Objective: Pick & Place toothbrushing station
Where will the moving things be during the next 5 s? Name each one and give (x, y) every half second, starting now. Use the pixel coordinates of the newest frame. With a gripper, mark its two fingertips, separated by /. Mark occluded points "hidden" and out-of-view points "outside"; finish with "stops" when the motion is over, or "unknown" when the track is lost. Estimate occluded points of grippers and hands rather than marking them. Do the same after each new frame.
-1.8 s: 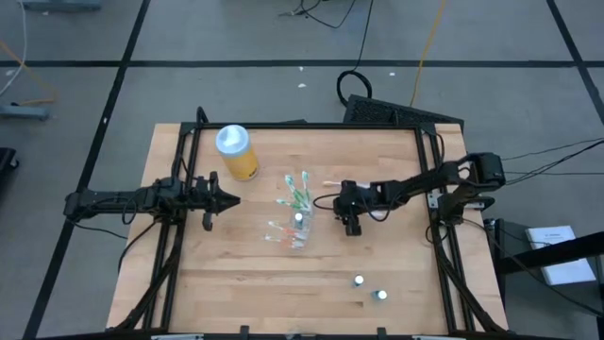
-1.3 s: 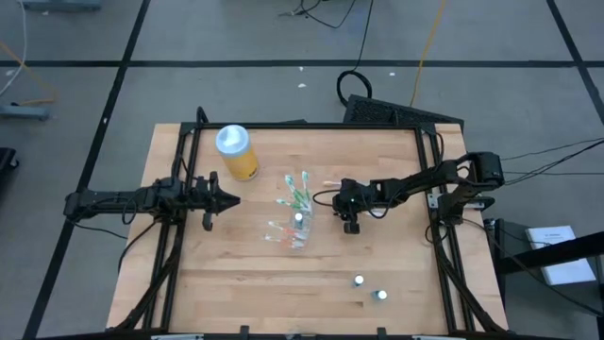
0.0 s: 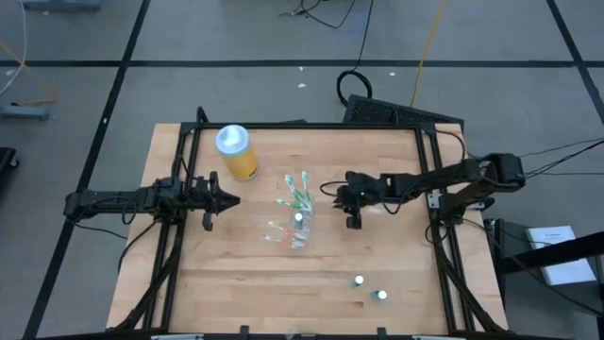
orange and white toothbrush: (356, 207) (339, 222) (329, 229) (316, 228) (301, 225) (286, 222) (287, 224) (287, 225) stops
right gripper: (332, 202)/(333, 207) (319, 215)/(320, 220) (311, 223)/(313, 228) (298, 224)/(300, 229) (284, 223)/(285, 229) (270, 223)/(271, 229) (271, 225)/(272, 230) (272, 227)/(274, 232) stops

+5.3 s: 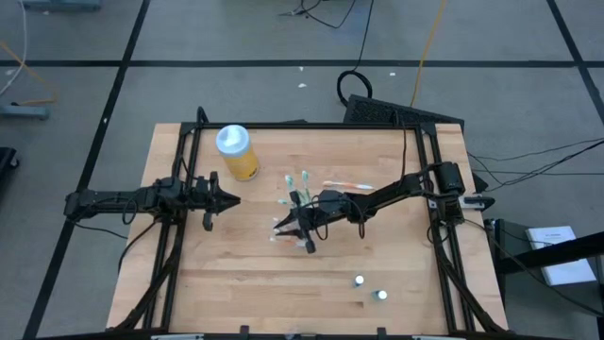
right gripper: (273, 229)/(276, 235) (275, 224)/(278, 235) (281, 217)/(285, 231) (305, 202)/(306, 215) (329, 187)/(328, 200) (341, 177)/(339, 189) (345, 170)/(343, 181) (333, 176)/(331, 188) (331, 177)/(329, 186) stops

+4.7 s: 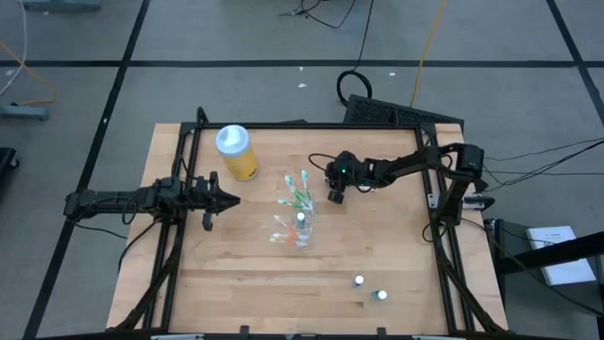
orange and white toothbrush: (347, 185) (349, 185) (353, 187) (340, 207) (327, 227) (316, 221) (305, 217) (297, 219) (294, 221) (293, 224) (289, 227)
right gripper: (327, 179)/(327, 184) (327, 178)/(327, 182) (328, 177)/(327, 181) (319, 200)/(320, 206) (311, 224)/(312, 230) (300, 221)/(302, 227) (289, 216)/(289, 223) (281, 218)/(281, 225) (278, 221)/(278, 227) (276, 224)/(276, 229) (273, 227)/(273, 233)

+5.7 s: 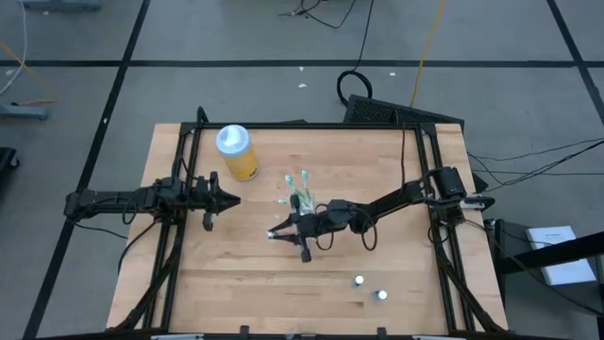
orange and white toothbrush: (285, 231) (286, 233) (287, 235) (287, 234) (287, 232) (287, 229) (287, 228) (294, 225) (303, 222) (312, 219) (314, 221)
right gripper: (268, 231)/(269, 237) (268, 233)/(269, 239) (269, 235)/(270, 241) (269, 235)/(270, 240) (269, 232)/(271, 238) (268, 229)/(270, 235) (268, 227)/(269, 233) (277, 223)/(277, 229) (288, 219)/(288, 225) (299, 215)/(298, 221) (301, 218)/(300, 223)

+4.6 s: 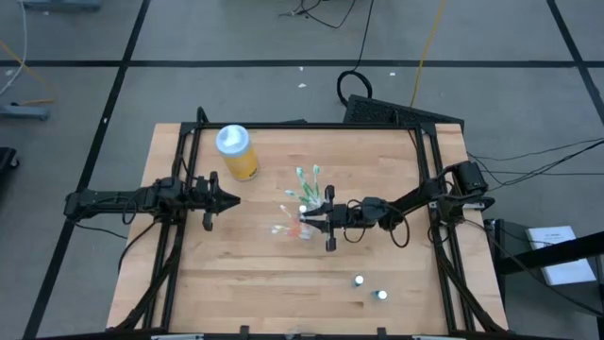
orange and white toothbrush: (314, 218) (314, 221) (314, 222) (312, 222) (293, 224) stops
right gripper: (301, 214)/(300, 220) (301, 218)/(300, 224) (300, 219)/(299, 225) (298, 218)/(298, 225) (301, 217)/(302, 231) (334, 246)/(336, 261) (366, 275)/(370, 290) (377, 288)/(384, 303) stops

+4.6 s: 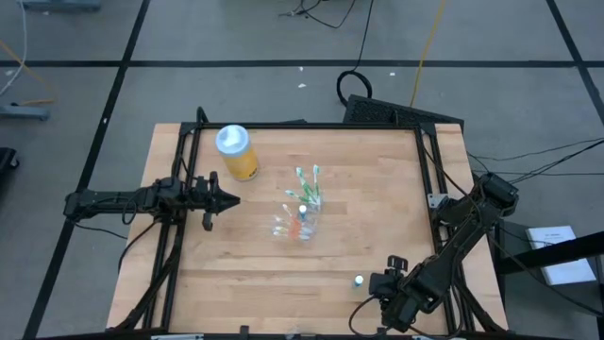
teal toothpaste tube with white cap: hidden hidden hidden hidden (376, 302) (357, 282) (322, 240) (316, 200) (314, 195) (313, 199) hidden
right gripper: (375, 290)/(381, 301) (375, 292)/(380, 301) (376, 294)/(379, 301) (377, 295)/(381, 302) (378, 296)/(382, 304) (361, 277)/(364, 285) (327, 235)/(327, 245) (323, 195)/(324, 204) (318, 190)/(319, 198) (313, 195)/(315, 202) (309, 198)/(310, 205)

